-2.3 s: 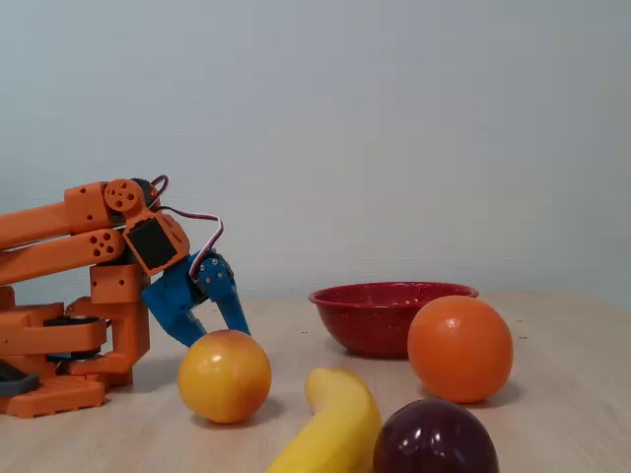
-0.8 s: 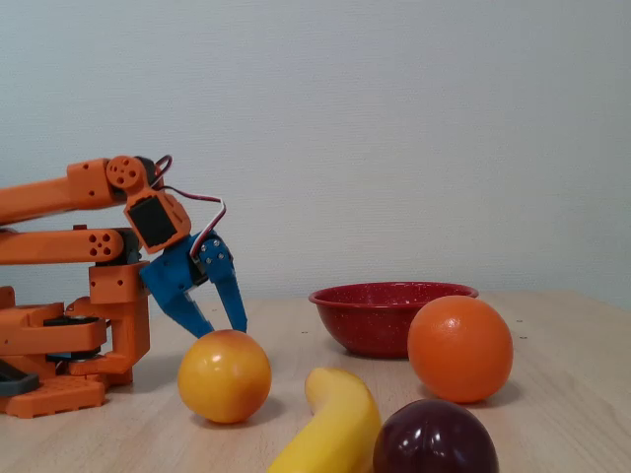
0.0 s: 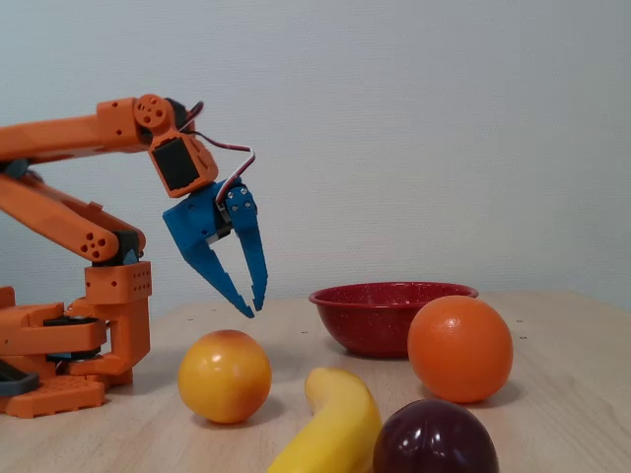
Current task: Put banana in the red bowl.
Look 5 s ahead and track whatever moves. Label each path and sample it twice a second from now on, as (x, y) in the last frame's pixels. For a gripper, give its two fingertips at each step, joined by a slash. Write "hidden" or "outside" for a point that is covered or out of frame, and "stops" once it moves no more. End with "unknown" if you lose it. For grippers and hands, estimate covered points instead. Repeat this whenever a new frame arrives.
yellow banana: (328, 437) (328, 437) (328, 437) (328, 437) (328, 437) (328, 437) (328, 437) (344, 436) (364, 436) (380, 436) (361, 432)
yellow-orange peach: (225, 376) (225, 376) (225, 376) (225, 376) (225, 376) (225, 376) (225, 376) (222, 377) (218, 378) (210, 379) (202, 381)
dark purple plum: (436, 457) (436, 457) (436, 457) (436, 457) (436, 457) (436, 457) (436, 457) (482, 457) (539, 457) (585, 456) (587, 456)
gripper: (257, 315)/(257, 315) (290, 287)/(290, 287) (293, 298)/(313, 293) (269, 333)/(339, 327) (269, 372)/(358, 367) (274, 401)/(372, 398) (294, 419)/(396, 415) (301, 445)/(401, 440) (312, 456)/(407, 447) (328, 461)/(379, 452) (314, 447)/(366, 442)

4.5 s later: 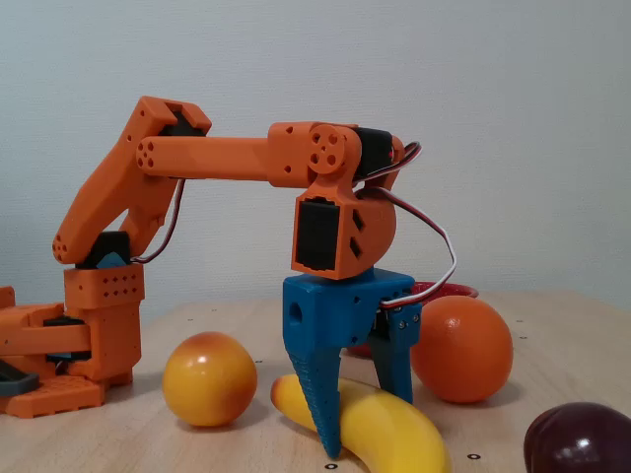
yellow banana: (380, 436) (361, 432) (356, 432) (357, 428) (372, 363) (374, 311) (390, 211) (379, 153) (351, 154) (351, 186) (368, 225)
gripper: (328, 461)/(379, 452) (314, 447)/(366, 442) (315, 444)/(368, 442) (321, 439)/(375, 440) (339, 357)/(396, 352) (342, 301)/(398, 292) (365, 232)/(413, 218) (367, 169)/(398, 153) (335, 182)/(355, 170) (343, 233)/(362, 225) (366, 252)/(382, 243)

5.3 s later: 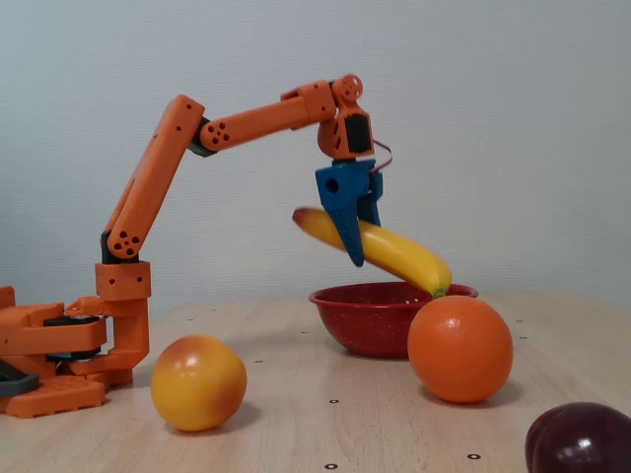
yellow banana: (379, 249) (378, 263) (375, 280) (376, 281) (389, 289) stops
gripper: (359, 267)/(376, 260) (360, 283)/(377, 276) (358, 303)/(375, 297) (361, 308)/(378, 302) (360, 307)/(385, 298) (382, 286)/(402, 273) (393, 231)/(394, 231) (385, 177)/(385, 177) (344, 202)/(344, 202) (316, 262)/(316, 262) (282, 342)/(282, 342)

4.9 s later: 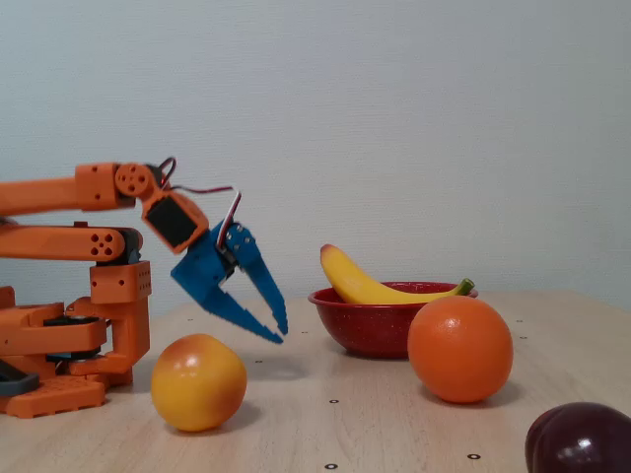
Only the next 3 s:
gripper: (285, 335)/(286, 335) (260, 364)/(260, 364) (236, 384)/(236, 384) stops

